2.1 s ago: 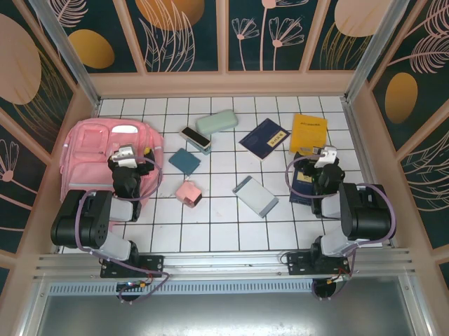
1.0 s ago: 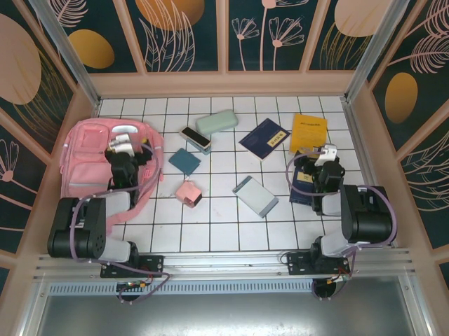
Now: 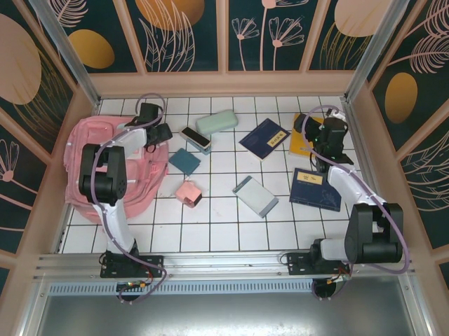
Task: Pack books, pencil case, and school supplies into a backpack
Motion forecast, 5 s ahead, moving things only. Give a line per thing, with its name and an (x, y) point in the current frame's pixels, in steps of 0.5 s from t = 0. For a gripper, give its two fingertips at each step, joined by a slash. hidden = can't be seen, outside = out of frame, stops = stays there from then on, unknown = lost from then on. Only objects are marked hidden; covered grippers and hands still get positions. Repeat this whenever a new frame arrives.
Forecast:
pink backpack: (116, 167) (155, 152) (169, 148) (168, 147) (161, 138) (157, 132) stops
mint green pencil case: (217, 122) (239, 115) (246, 113) stops
pale blue case with black top: (196, 140) (228, 141) (236, 144) stops
small teal wallet: (184, 162) (213, 162) (223, 164) stops
left gripper: (163, 139)/(169, 134) (211, 136)/(215, 131) (214, 141)/(217, 134) (185, 169)/(190, 161) (161, 172)/(165, 166) (156, 165)/(160, 159) (161, 164)/(163, 158) (161, 165)/(164, 158) (162, 165)/(165, 158) (181, 171)/(183, 163) (190, 168)/(192, 162)
right gripper: (295, 127)/(301, 116) (290, 125)/(294, 115) (261, 130)/(264, 121) (230, 139)/(232, 130) (211, 147)/(213, 139) (201, 156)/(202, 148) (191, 165)/(192, 158) (192, 165)/(192, 159) (192, 162)/(193, 157) (196, 146)/(198, 142) (200, 140)/(202, 136)

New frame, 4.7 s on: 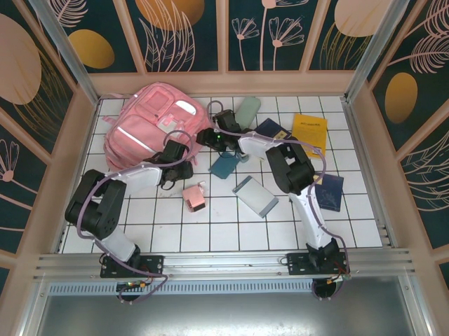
pink backpack: (157, 132) (158, 130) (158, 130) (156, 130) (152, 132) (152, 132) (152, 132) (152, 132) (157, 130) (164, 128) (169, 130)
left gripper: (188, 173)/(191, 165) (191, 165)/(193, 161) (192, 165)/(194, 160) (192, 165)/(194, 161) (192, 165)/(195, 161) (195, 166)/(197, 161) (196, 165)/(198, 160) (194, 163)/(196, 159) (189, 166)/(191, 162) (181, 168)/(183, 165) (188, 165)/(190, 161)
right gripper: (198, 140)/(200, 136) (201, 140)/(203, 136) (202, 141)/(204, 136) (200, 143)/(202, 138) (196, 148)/(199, 144) (196, 148)/(199, 144) (196, 148)/(199, 144) (197, 148)/(199, 144) (201, 143)/(203, 139) (207, 126)/(209, 122) (202, 140)/(204, 135)

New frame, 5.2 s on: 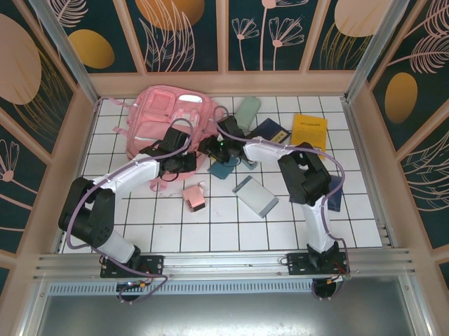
pink backpack: (171, 132) (171, 132) (180, 129) (181, 127) (188, 126) (188, 126) (188, 126) (180, 125) (187, 126) (187, 127) (180, 127)
pale blue case with black top: (241, 152) (241, 152) (242, 153) (245, 153) (252, 155) (252, 155) stops
small teal wallet: (223, 165) (223, 165) (223, 165) (225, 166) (235, 169) (236, 169) stops
left gripper: (192, 163)/(194, 159) (192, 163)/(194, 159) (165, 167)/(167, 162) (171, 159)/(173, 154) (188, 155)/(190, 150) (188, 155)/(190, 150) (180, 155)/(182, 150) (155, 147)/(157, 143) (177, 153)/(180, 148) (177, 158)/(179, 153) (158, 152)/(160, 148)
right gripper: (199, 149)/(202, 144) (198, 153)/(201, 148) (218, 138)/(221, 134) (218, 126)/(221, 121) (215, 138)/(218, 131) (208, 154)/(211, 148) (216, 155)/(218, 151) (236, 149)/(238, 145) (209, 150)/(212, 145) (213, 157)/(215, 153) (224, 154)/(226, 149)

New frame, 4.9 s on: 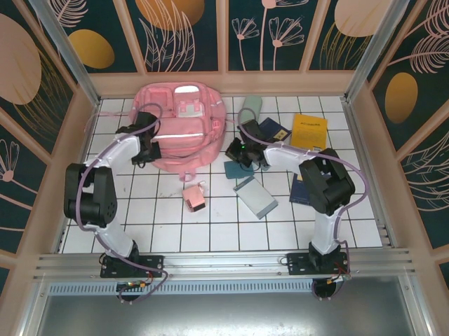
pink backpack: (180, 127) (184, 126) (187, 126) (189, 127) (190, 126) (192, 126) (196, 127) (198, 127) stops
mint green pencil case: (250, 113) (250, 113) (251, 112) (251, 112) (251, 112) (252, 108) (253, 107) (254, 105) (255, 104) stops
pale blue case with black top: (255, 154) (255, 154) (256, 155) (257, 155) (257, 155) (260, 155) (264, 155) (267, 155) (269, 156) stops
small teal wallet: (239, 169) (239, 169) (240, 169) (241, 169) (241, 169) (243, 169) (249, 170) (254, 171) (260, 172) (263, 172) (265, 171)
left gripper: (156, 153)/(159, 149) (164, 149)/(166, 144) (176, 157)/(178, 151) (181, 160)/(183, 155) (176, 150)/(178, 146) (177, 150)/(180, 146) (162, 148)/(164, 143) (159, 150)/(161, 145) (173, 157)/(175, 152) (187, 160)/(189, 154) (194, 163)/(197, 157)
right gripper: (227, 154)/(229, 150) (213, 152)/(215, 145) (213, 157)/(215, 152) (214, 160)/(216, 155) (217, 158)/(219, 153) (224, 154)/(226, 150) (230, 154)/(232, 150) (233, 153)/(235, 149) (230, 153)/(233, 148) (224, 154)/(226, 147) (211, 159)/(214, 152)

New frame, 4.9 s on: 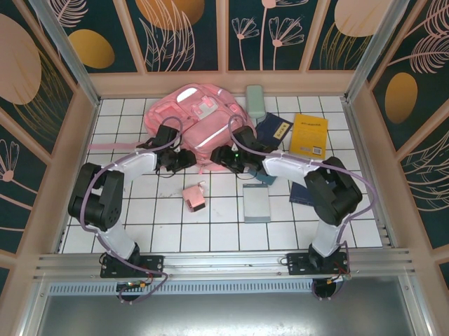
pink backpack: (200, 127) (200, 127) (200, 127) (200, 127) (200, 127) (200, 127) (200, 127) (198, 127) (193, 127) (183, 128) (173, 131)
left gripper: (193, 161)/(196, 155) (198, 171)/(201, 164) (200, 172)/(203, 166) (201, 170)/(202, 164) (201, 168)/(203, 164) (204, 167)/(206, 163) (205, 166)/(207, 161) (190, 160)/(192, 156) (169, 152)/(171, 148) (165, 159)/(167, 154) (170, 161)/(171, 154)
right gripper: (211, 159)/(214, 151) (210, 159)/(212, 153) (210, 160)/(212, 154) (210, 160)/(212, 154) (210, 159)/(212, 154) (211, 159)/(214, 153) (215, 159)/(218, 154) (218, 161)/(220, 156) (218, 159)/(220, 155) (216, 153)/(218, 148) (224, 143)/(226, 136)

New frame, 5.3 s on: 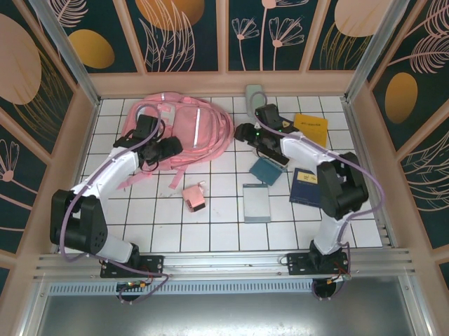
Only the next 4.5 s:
navy notebook with yellow label: (270, 131) (270, 131) (270, 131) (267, 136) (263, 143) stops
left gripper: (179, 150)/(179, 141) (219, 131)/(219, 122) (237, 128)/(237, 119) (241, 128)/(242, 120) (246, 130)/(246, 122) (254, 140)/(254, 131) (255, 145)/(255, 137) (253, 146)/(254, 138) stops
right gripper: (235, 136)/(238, 128) (267, 131)/(270, 123) (268, 128)/(271, 119) (261, 132)/(263, 123) (255, 140)/(258, 131) (264, 140)/(267, 131) (270, 144)/(273, 136) (271, 144)/(274, 137) stops

